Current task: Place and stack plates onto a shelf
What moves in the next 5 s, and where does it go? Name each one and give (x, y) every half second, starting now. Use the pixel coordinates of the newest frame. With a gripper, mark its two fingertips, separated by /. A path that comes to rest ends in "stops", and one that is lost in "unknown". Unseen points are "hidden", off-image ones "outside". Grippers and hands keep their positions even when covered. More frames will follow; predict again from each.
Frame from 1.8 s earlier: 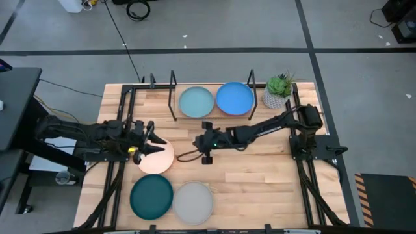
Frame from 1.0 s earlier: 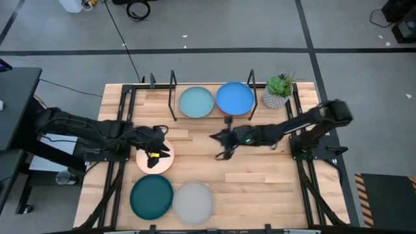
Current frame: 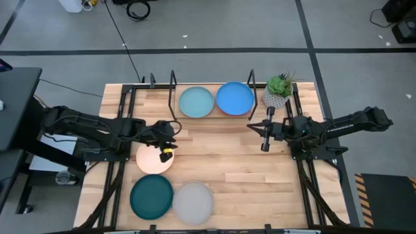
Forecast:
robot's left gripper: (176, 142)/(178, 147) (171, 143)/(173, 147) (156, 138)/(158, 143) (158, 132)/(160, 136) (157, 131)/(159, 135) (157, 135)/(160, 138) (163, 136)/(164, 141) (172, 139)/(172, 144) (171, 141)/(168, 145) (172, 141)/(169, 146) (169, 144)/(169, 144)

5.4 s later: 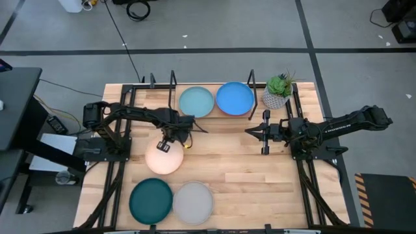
pale pink plate: (164, 155) (198, 133) (197, 96) (198, 94) (195, 98) stops
robot's left gripper: (174, 138)/(174, 138) (194, 112)/(194, 112) (185, 84)/(185, 84) (189, 82)/(189, 82) (186, 84)/(187, 85) (192, 89)/(193, 93) (200, 105)/(200, 108) (199, 111)/(199, 114) (199, 108)/(198, 112) (200, 141)/(199, 145) (195, 168)/(195, 172)

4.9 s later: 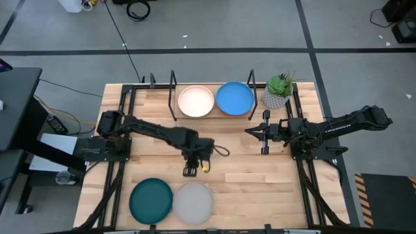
dark teal plate: (151, 201) (151, 201) (151, 201) (166, 181) (184, 157) (211, 124) (226, 89) (232, 91) (232, 95) (233, 96) (234, 98)
robot's left gripper: (197, 164)/(197, 167) (174, 178)/(172, 182) (163, 180)/(161, 184) (154, 179)/(154, 179) (173, 151)/(173, 152) (198, 110)/(198, 111) (208, 77)/(208, 77) (216, 84)/(217, 84) (216, 86)/(216, 87) stops

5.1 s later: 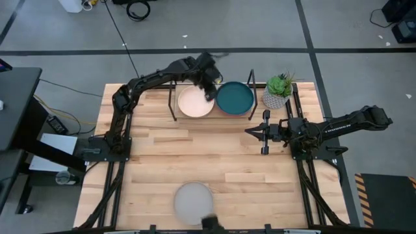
gray plate: (193, 203) (193, 203) (193, 203) (195, 204) (197, 205) (198, 205) (196, 202) (194, 178) (195, 140) (195, 102) (195, 97)
robot's left gripper: (217, 90)/(218, 93) (209, 144)/(208, 147) (200, 168)/(200, 173) (192, 172)/(192, 181) (190, 174)/(190, 181) (192, 181)/(192, 188) (193, 183)/(193, 183) (194, 158)/(194, 158) (196, 112)/(196, 112) (186, 86)/(186, 86) (185, 85)/(186, 85)

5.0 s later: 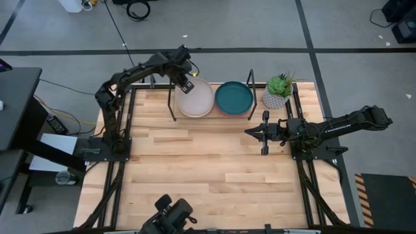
robot's left gripper: (185, 85)/(186, 85) (191, 90)/(192, 95) (203, 110)/(203, 115) (191, 121)/(192, 127) (181, 123)/(182, 128) (171, 122)/(173, 127) (168, 120)/(169, 126) (164, 114)/(166, 119) stops
robot's right gripper: (244, 131)/(244, 131) (244, 132)/(244, 131) (245, 131)/(245, 130) (245, 131)/(245, 131) (249, 125)/(249, 125) (258, 121)/(258, 121) stops

